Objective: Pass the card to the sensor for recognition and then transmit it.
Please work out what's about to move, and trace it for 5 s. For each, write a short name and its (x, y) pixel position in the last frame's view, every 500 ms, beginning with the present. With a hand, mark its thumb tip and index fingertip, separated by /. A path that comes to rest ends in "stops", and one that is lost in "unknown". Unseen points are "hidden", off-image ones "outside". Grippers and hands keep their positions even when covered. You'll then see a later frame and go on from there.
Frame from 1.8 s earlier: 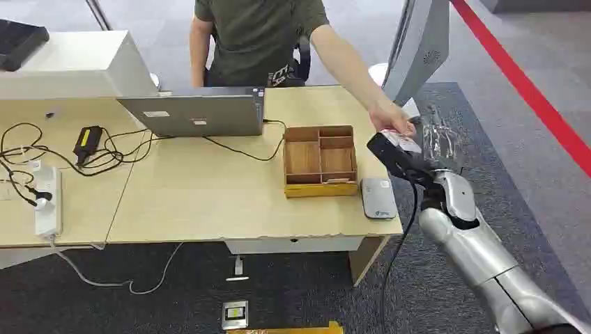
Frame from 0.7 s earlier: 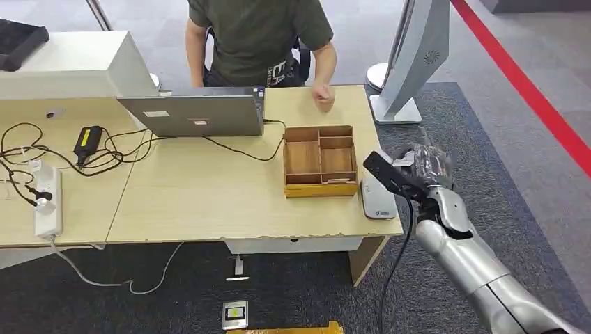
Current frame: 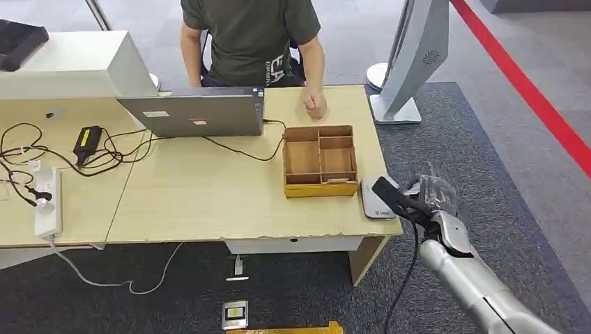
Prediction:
white ID card: (410, 189) (401, 199) (396, 189) (392, 178) (376, 160) (358, 140) (344, 126) (337, 122) (299, 71) hidden hidden
robot hand: (405, 193)/(407, 185) (397, 204)/(399, 196) (393, 193)/(394, 185) (389, 182)/(390, 174) (372, 165)/(374, 156) (353, 147)/(355, 136) (339, 136)/(344, 121) (332, 137)/(344, 111) (329, 147)/(349, 100) (347, 178)/(376, 125) (366, 209)/(404, 149)
human hand: (306, 103)/(311, 110) (306, 103)/(311, 110) (306, 103)/(311, 110) (306, 103)/(311, 110) (309, 105)/(318, 115) (313, 108)/(326, 122) (320, 111)/(330, 124) (330, 113)/(328, 122) (301, 68)/(303, 78) (294, 84)/(297, 92) (286, 100)/(292, 105)

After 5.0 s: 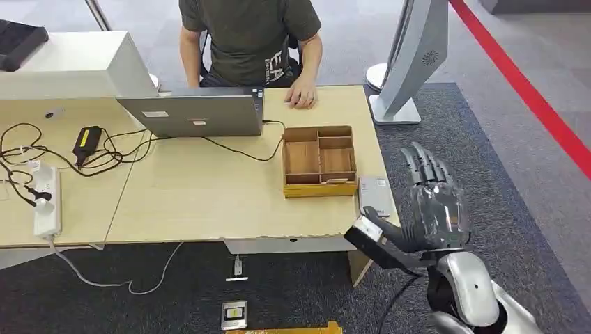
robot hand: (366, 209)/(404, 149) (358, 233)/(376, 170) (345, 241)/(352, 178) (339, 216)/(340, 157) (340, 199)/(337, 145) (345, 194)/(340, 143) (344, 190)/(344, 148) (345, 189)/(348, 154) (349, 190)/(354, 159) (350, 190)/(354, 161) (347, 191)/(349, 162)

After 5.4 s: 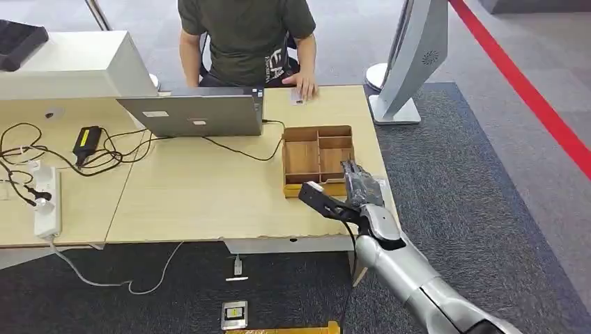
tan printed card: (338, 182) (338, 182) (338, 182) (335, 186) (331, 189) (328, 178) (328, 147) (330, 118) (327, 109) (326, 122) (305, 97)
wooden organizer box: (319, 161) (319, 161) (319, 161) (320, 168) (318, 174) stops
robot hand: (343, 190)/(344, 162) (339, 190)/(339, 164) (338, 190)/(337, 166) (334, 192)/(333, 179) (328, 195)/(328, 188) (326, 185)/(326, 175) (328, 154)/(326, 143) (331, 125)/(327, 115) (328, 115)/(325, 104) (326, 129)/(323, 118) (327, 137)/(342, 98)
human hand: (284, 82)/(299, 96) (283, 86)/(293, 94) (291, 87)/(298, 92) (297, 91)/(302, 98) (295, 94)/(301, 103) (294, 94)/(300, 103) (293, 94)/(299, 102) (293, 87)/(300, 95) (300, 85)/(311, 96) (313, 106)/(323, 114) (302, 89)/(306, 97)

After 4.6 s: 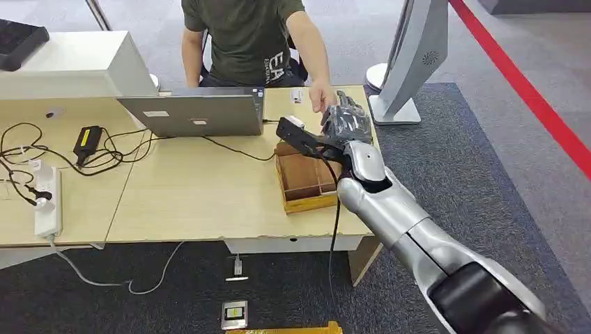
tan printed card: (326, 125) (299, 90) (302, 98) (300, 105) (300, 106) (301, 98) (301, 90) (306, 117) (311, 132) (312, 132) (323, 155)
wooden organizer box: (317, 173) (317, 173) (317, 173) (317, 173) (317, 173) (317, 173) (317, 173) (315, 170) (315, 161) stops
robot hand: (326, 132)/(323, 121) (327, 138)/(346, 92) (445, 177)/(464, 150) outside outside outside outside outside outside outside outside
human hand: (315, 110)/(325, 117) (299, 84)/(301, 92) (298, 89)/(302, 99) (296, 97)/(301, 108) (296, 98)/(302, 108) (298, 90)/(305, 102) (300, 82)/(307, 96) (307, 107)/(315, 120) (311, 120)/(319, 132) (312, 121)/(320, 132) (323, 147)/(333, 156)

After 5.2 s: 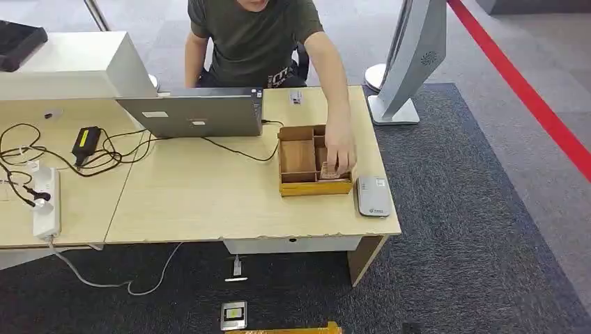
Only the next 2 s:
human hand: (330, 165)/(341, 172) (331, 181)/(344, 181) (326, 103)/(340, 112) (307, 99)/(317, 109) (292, 96)/(299, 107)

